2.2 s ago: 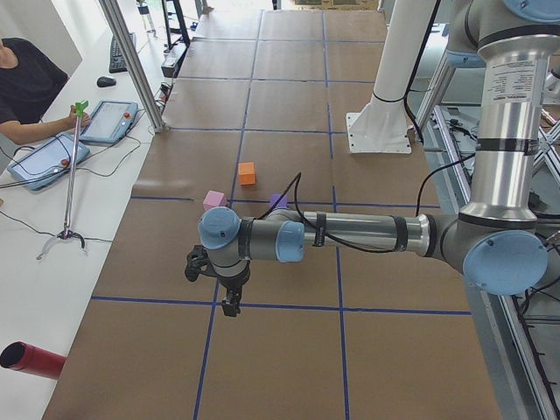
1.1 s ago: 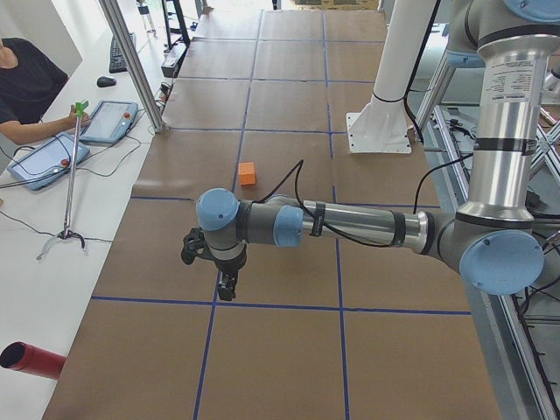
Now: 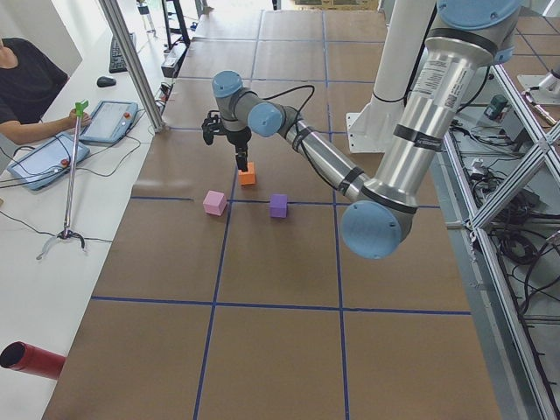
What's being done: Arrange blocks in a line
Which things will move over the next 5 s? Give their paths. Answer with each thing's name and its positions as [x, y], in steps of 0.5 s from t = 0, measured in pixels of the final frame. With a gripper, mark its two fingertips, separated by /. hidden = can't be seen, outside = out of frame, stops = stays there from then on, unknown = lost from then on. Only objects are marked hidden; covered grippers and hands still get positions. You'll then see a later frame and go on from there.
orange cube: [247, 173] [247, 173] [247, 173] [247, 173] [247, 173] [247, 173] [246, 173] [244, 170] [242, 167] [239, 165] [236, 163]
robot's left gripper: [247, 169]/[247, 149] [253, 167]/[253, 150] [250, 171]/[250, 156] [248, 176]/[248, 161] [246, 176]/[246, 161] [249, 178]/[248, 162] [250, 180]/[250, 164] [250, 180]/[249, 166] [247, 178]/[246, 168] [250, 161]/[249, 151] [243, 154]/[244, 144]

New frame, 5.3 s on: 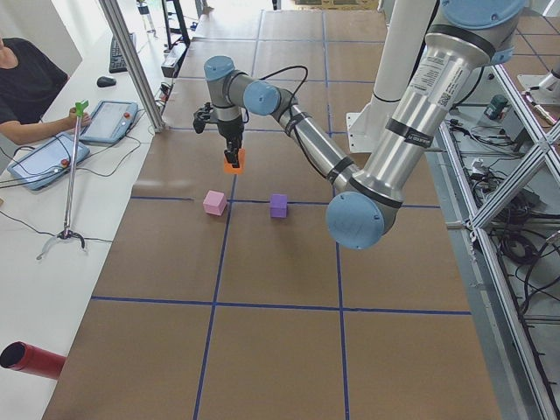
orange cube: [234, 162] [237, 177] [238, 187] [238, 195] [238, 203] [240, 204] [241, 205] stops
robot's left gripper: [236, 168]/[239, 157] [237, 186]/[240, 175] [243, 194]/[247, 184] [241, 204]/[245, 194] [239, 210]/[244, 199] [242, 211]/[246, 201] [243, 211]/[247, 201] [242, 213]/[247, 202] [240, 214]/[246, 196] [231, 211]/[237, 192] [211, 208]/[218, 187]

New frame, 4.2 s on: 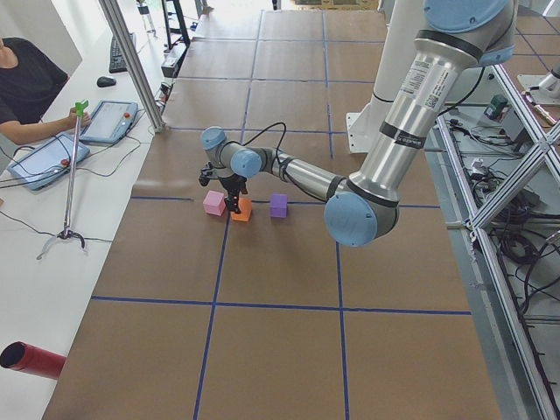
robot's left gripper: [238, 213]/[245, 195] [222, 207]/[228, 187] [204, 225]/[212, 202] [223, 306]/[232, 274] [256, 337]/[263, 302] [249, 323]/[252, 289] [247, 312]/[250, 280] stops

